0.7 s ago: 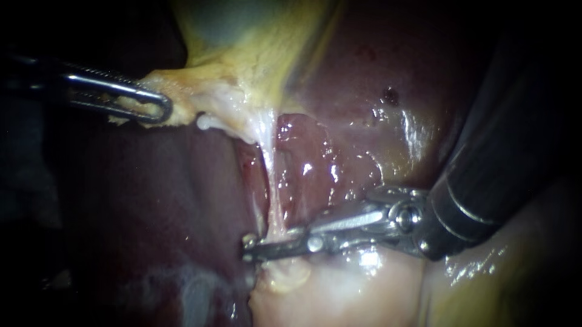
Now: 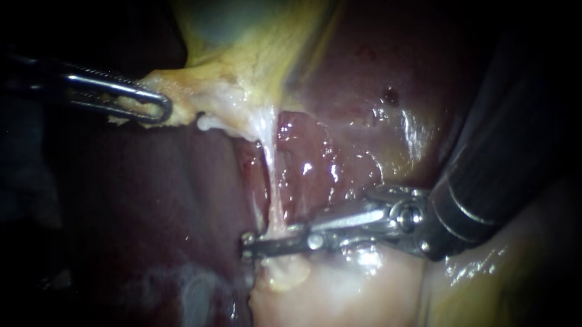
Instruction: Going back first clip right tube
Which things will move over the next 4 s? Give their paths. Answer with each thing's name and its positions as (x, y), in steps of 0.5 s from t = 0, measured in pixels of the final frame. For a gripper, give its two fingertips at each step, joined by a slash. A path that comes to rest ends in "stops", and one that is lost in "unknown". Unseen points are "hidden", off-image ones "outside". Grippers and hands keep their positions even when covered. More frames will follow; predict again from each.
yellow-green gallbladder with tube: (247, 59) (247, 59) (247, 60) (247, 60) (247, 60) (247, 60) (250, 61) (258, 64) (264, 66)
white surgical clip: (275, 242) (277, 238) (280, 234) (283, 230) (282, 229) (285, 228) (286, 229) (290, 232) (294, 233)
left gripper: (171, 104)/(167, 117) (171, 105)/(167, 117) (170, 106)/(167, 118) (170, 106)/(166, 118) (170, 106)/(166, 118) (170, 106)/(166, 118) (174, 108)/(170, 120) (190, 115)/(185, 127) (206, 121)/(200, 133)
right gripper: (245, 237)/(244, 253) (254, 225)/(253, 253) (263, 213)/(261, 252) (272, 201)/(270, 251) (309, 177)/(309, 228) (334, 165)/(336, 219) stops

